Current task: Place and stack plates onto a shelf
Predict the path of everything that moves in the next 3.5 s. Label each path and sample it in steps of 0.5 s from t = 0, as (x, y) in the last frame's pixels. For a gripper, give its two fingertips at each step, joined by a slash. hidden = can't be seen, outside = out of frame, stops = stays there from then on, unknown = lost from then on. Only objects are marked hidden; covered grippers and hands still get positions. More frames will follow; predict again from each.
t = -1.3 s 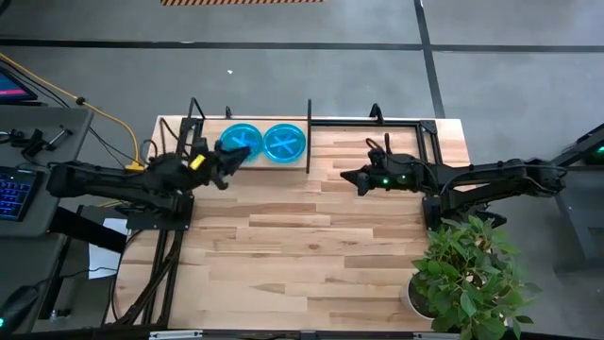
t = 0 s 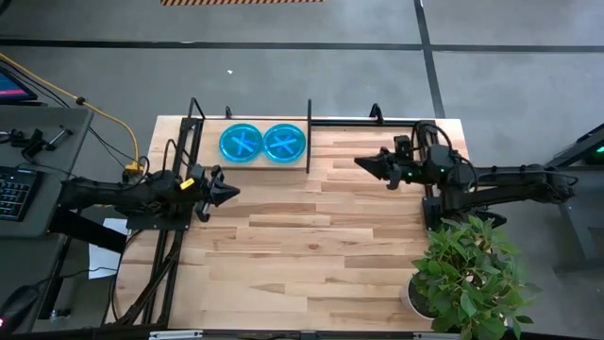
robot's right gripper: (355, 159)/(355, 159) (368, 193)/(368, 193) (379, 190)/(379, 190) (376, 193)/(376, 193) stops

